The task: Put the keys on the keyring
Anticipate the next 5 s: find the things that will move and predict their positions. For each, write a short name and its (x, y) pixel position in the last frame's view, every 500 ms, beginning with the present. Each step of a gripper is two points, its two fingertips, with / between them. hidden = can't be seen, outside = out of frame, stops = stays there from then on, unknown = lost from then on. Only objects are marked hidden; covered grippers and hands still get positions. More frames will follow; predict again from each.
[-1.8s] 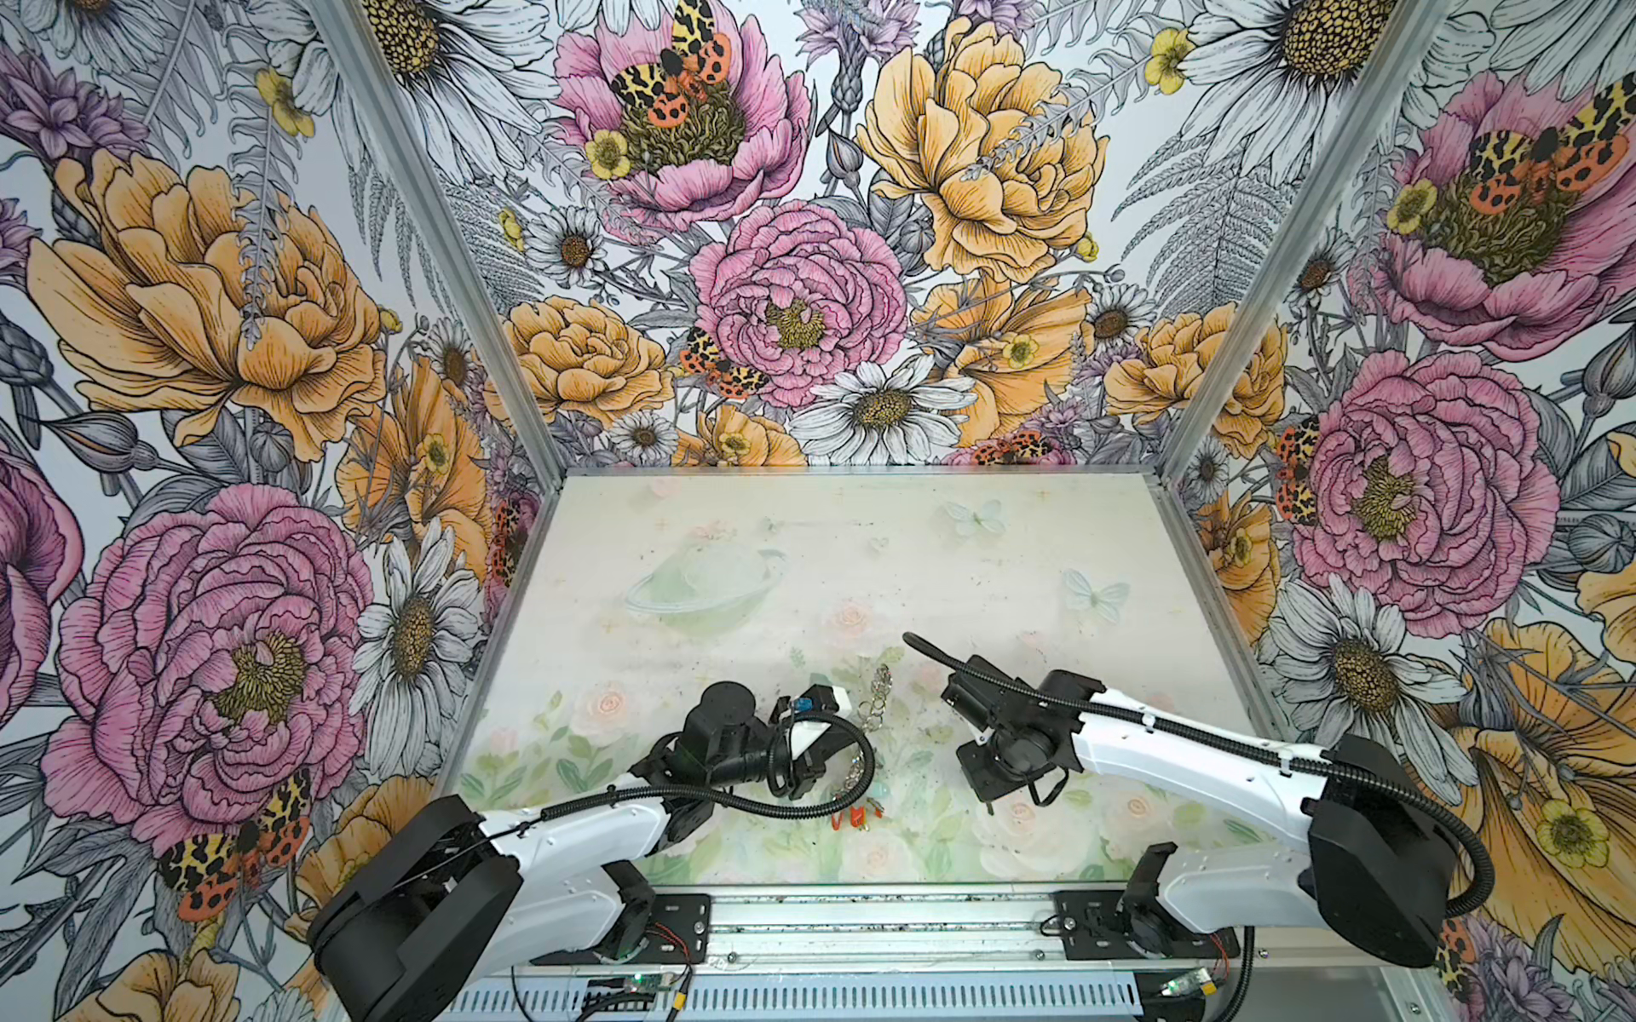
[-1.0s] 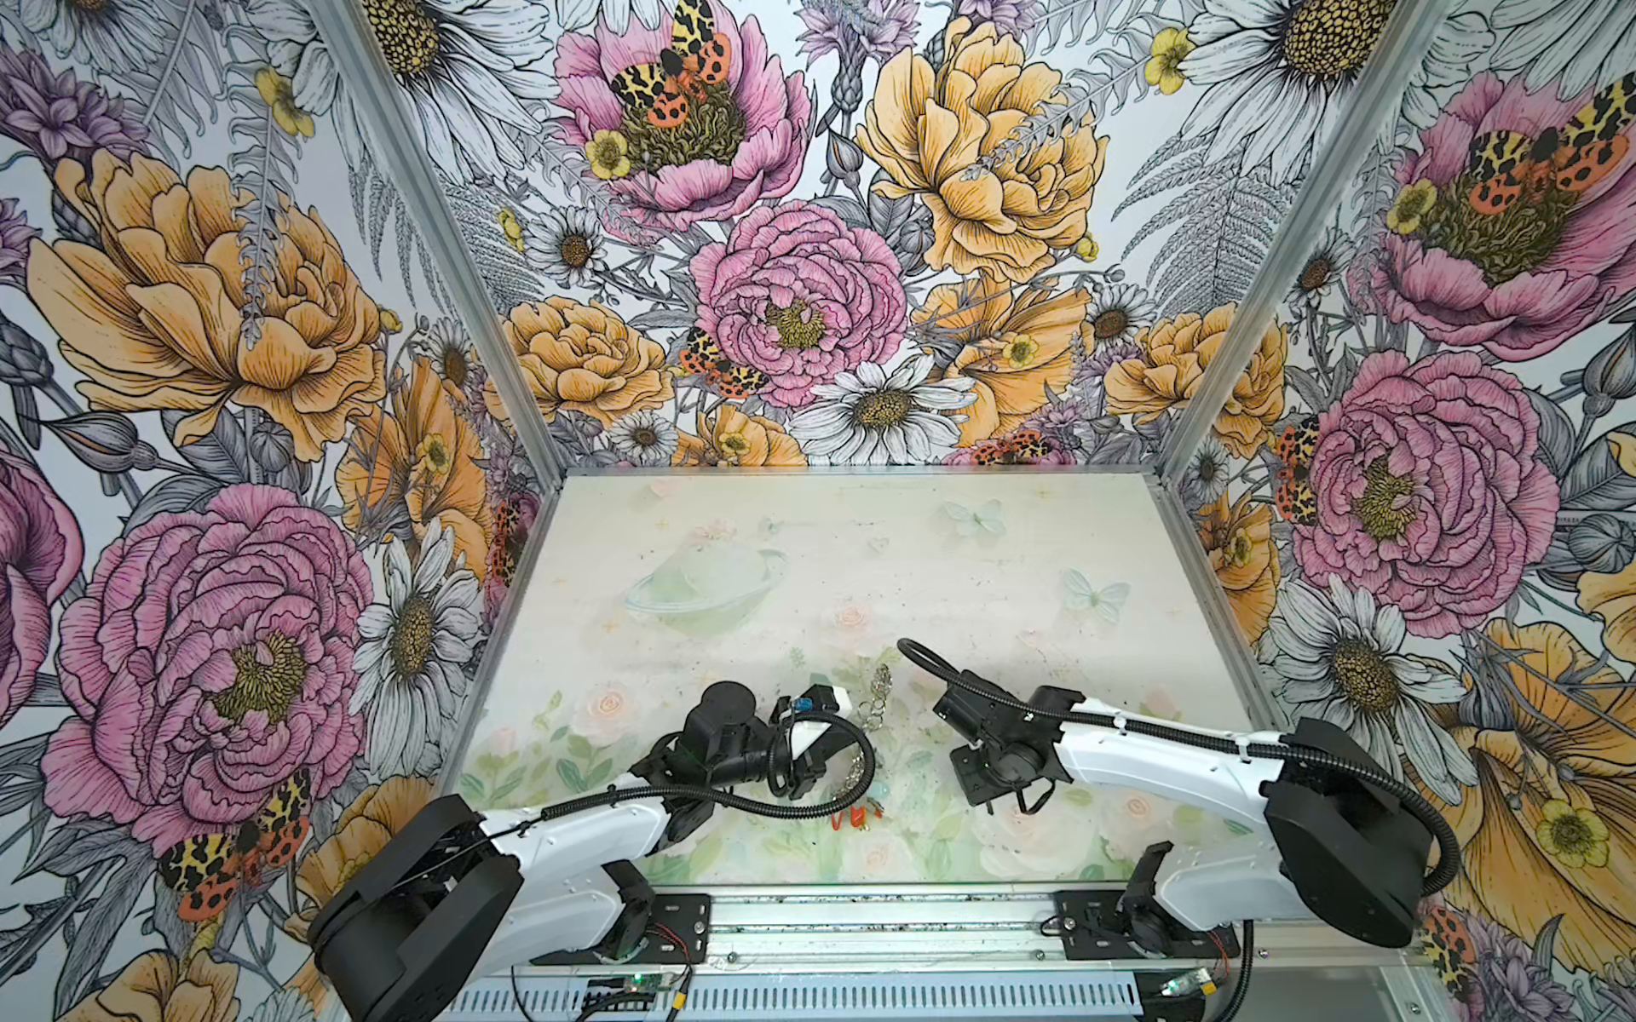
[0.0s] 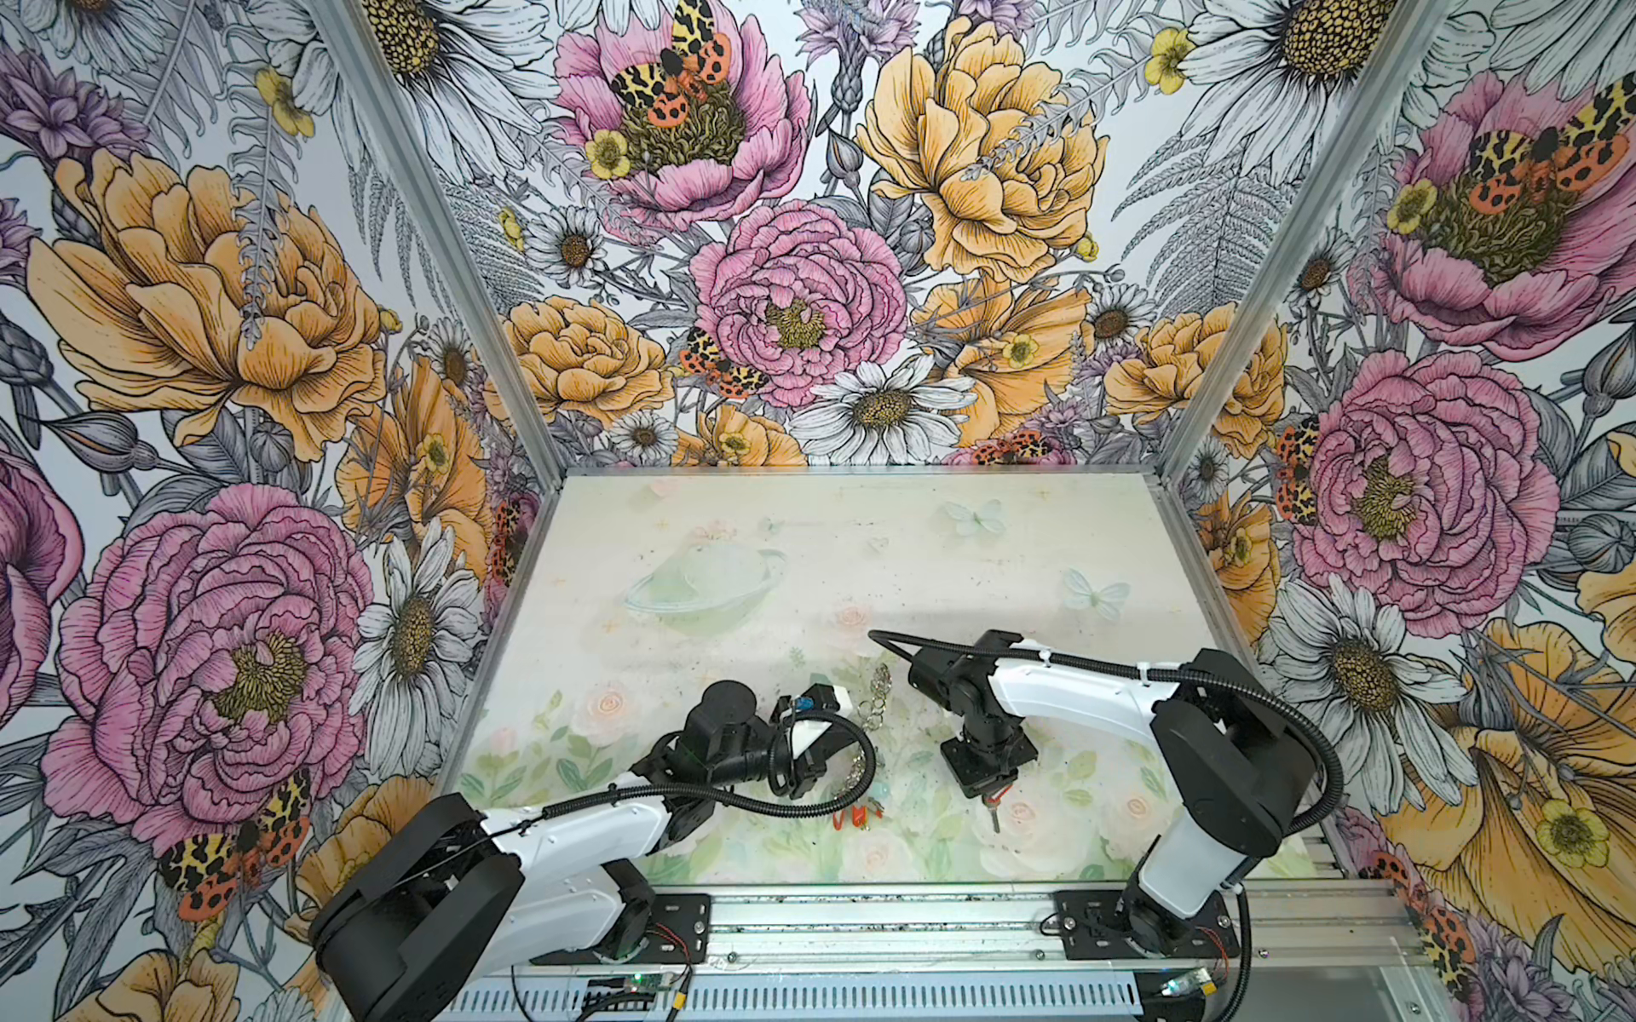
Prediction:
large metal keyring with red-tagged keys: (851, 736) (851, 736) (853, 734) (857, 733) (859, 733) (859, 735) (865, 747) (873, 761) (878, 771) (880, 777) (882, 784)
key with red tag: (994, 800) (994, 792) hidden hidden hidden hidden hidden (910, 777) (907, 779) stops
robot's left gripper: (862, 734)/(862, 734) (862, 734)/(862, 734) (863, 733)/(863, 733) (863, 733)/(863, 733) (863, 733)/(863, 733) (863, 733)/(863, 733) (867, 738)/(867, 738) (871, 761)/(871, 761) (873, 775)/(874, 775) stops
robot's right gripper: (989, 791)/(989, 791) (981, 764)/(993, 758) (987, 791)/(996, 787) (981, 784)/(991, 781) (982, 784)/(988, 782) (983, 781)/(984, 781) (950, 732)/(950, 732) (921, 757)/(921, 756) (907, 772)/(907, 772) (896, 772)/(896, 772) (892, 770)/(892, 770)

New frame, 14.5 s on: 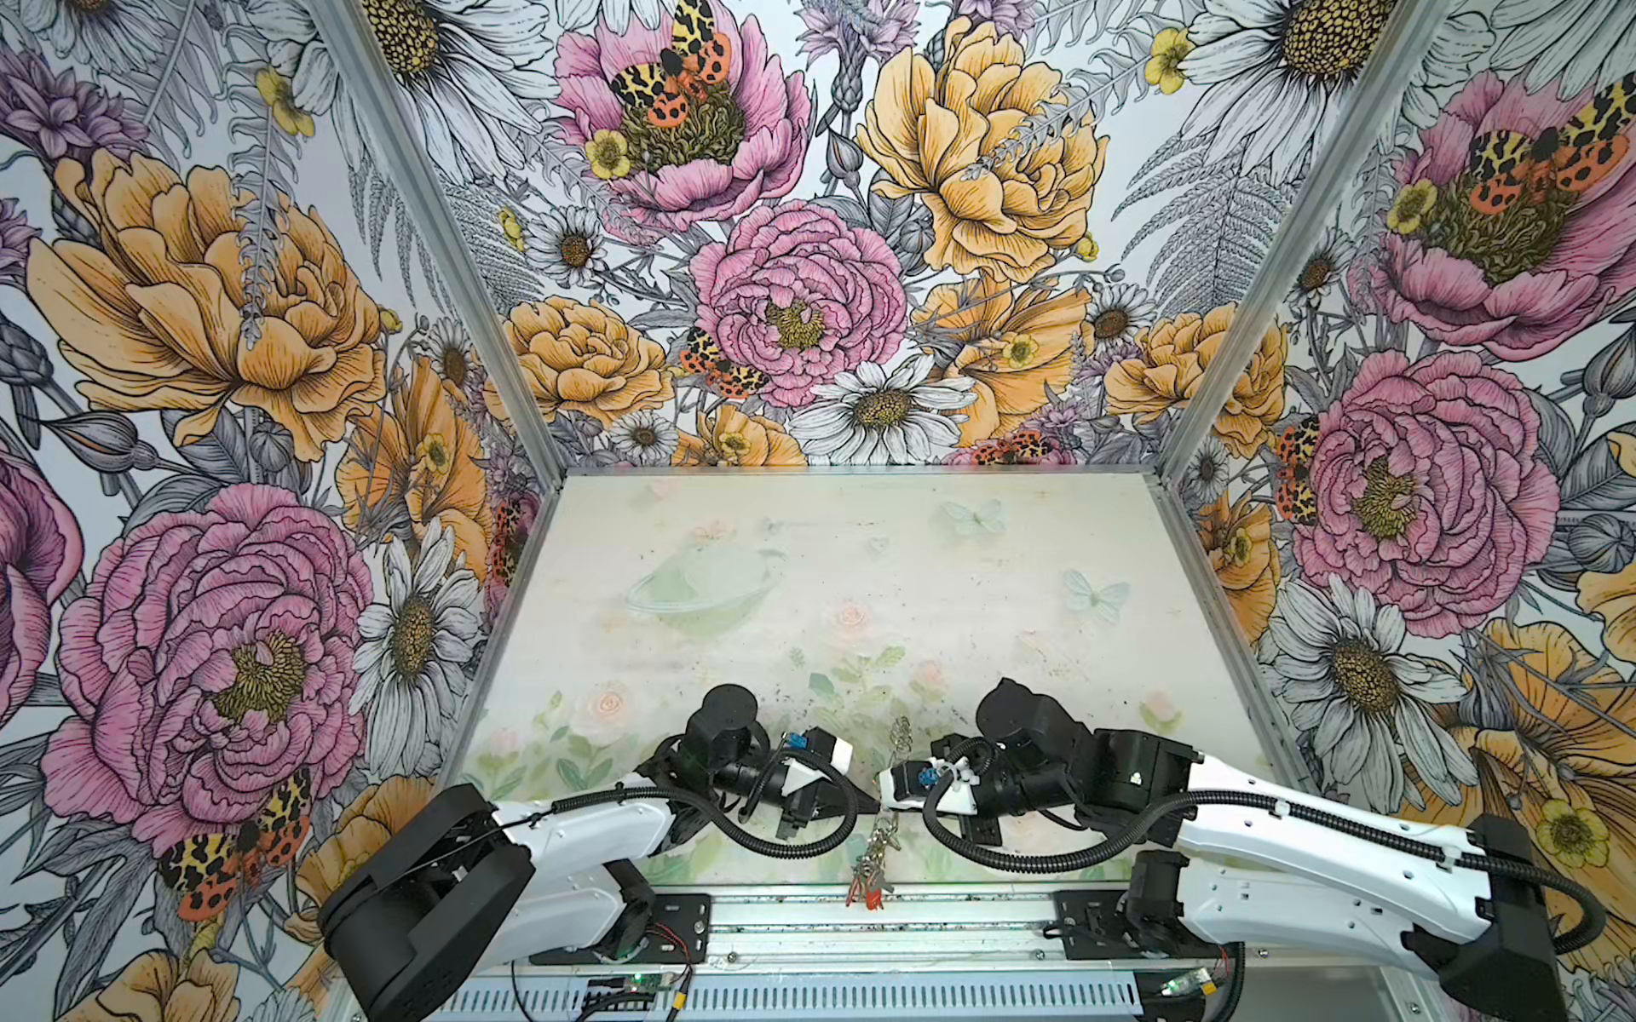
large metal keyring with red-tagged keys: (884, 807) (884, 807) (884, 807) (884, 808) (883, 809) (882, 810) (872, 775) (863, 740) stops
key with red tag: (892, 812) (892, 812) (892, 811) (892, 810) (891, 808) (889, 807) (894, 763) (898, 718) (892, 708) (877, 705) (874, 710)
robot's left gripper: (878, 809)/(878, 809) (878, 809)/(878, 809) (878, 809)/(878, 809) (878, 808)/(878, 808) (878, 809)/(878, 809) (878, 810)/(878, 810) (872, 797)/(872, 797) (858, 727)/(858, 727) stops
robot's right gripper: (894, 806)/(894, 806) (897, 802)/(897, 801) (896, 803)/(896, 802) (897, 803)/(897, 802) (896, 804)/(896, 803) (892, 804)/(892, 804) (899, 786)/(899, 785) (897, 710)/(897, 710) (892, 709)/(892, 708) (876, 703)/(876, 703) (874, 711)/(873, 711)

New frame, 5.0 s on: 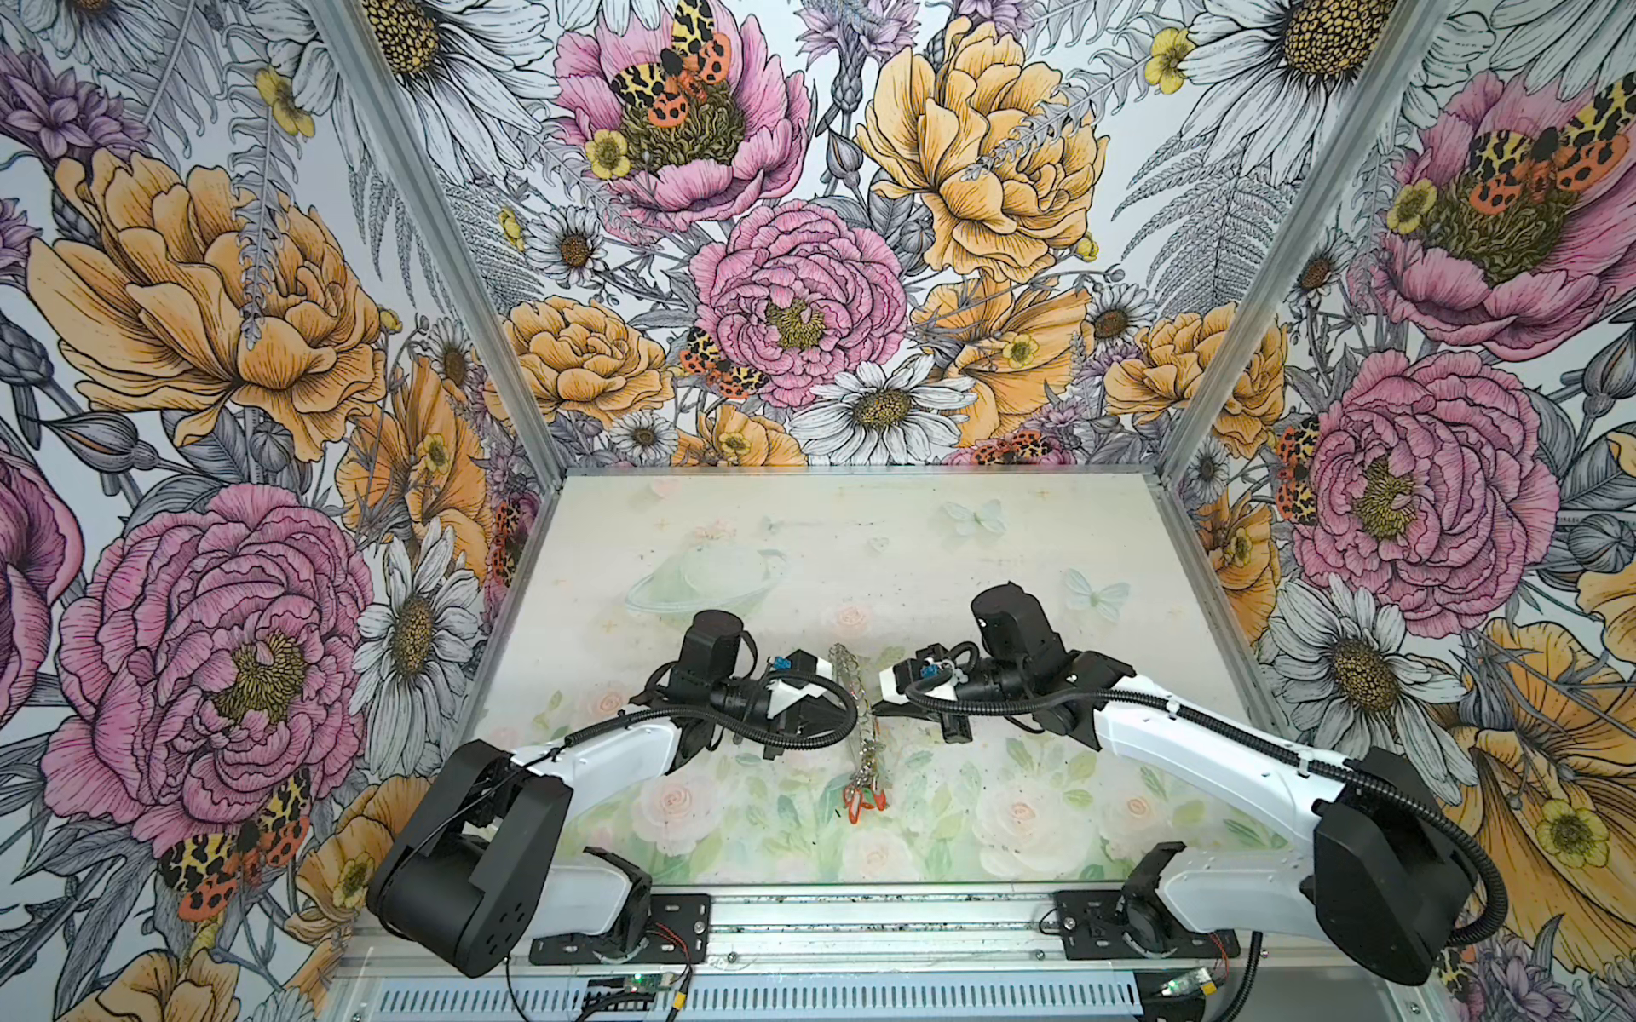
large metal keyring with red-tagged keys: (859, 728) (859, 728) (859, 728) (860, 729) (861, 730) (864, 733) (867, 736) (869, 744) (873, 758) (874, 766) (874, 774)
robot's left gripper: (854, 722)/(854, 722) (854, 722)/(854, 722) (854, 722)/(854, 722) (856, 722)/(855, 723) (857, 726)/(857, 726) (861, 730)/(861, 731) (863, 735)/(863, 735) (870, 743)/(870, 743) (872, 758)/(872, 758) stops
robot's right gripper: (874, 711)/(873, 711) (873, 712)/(873, 712) (874, 714)/(874, 714) (870, 717)/(870, 717) (869, 716)/(869, 716) (872, 714)/(872, 714) (875, 721)/(874, 721) (880, 728)/(880, 728) (882, 747)/(882, 747) stops

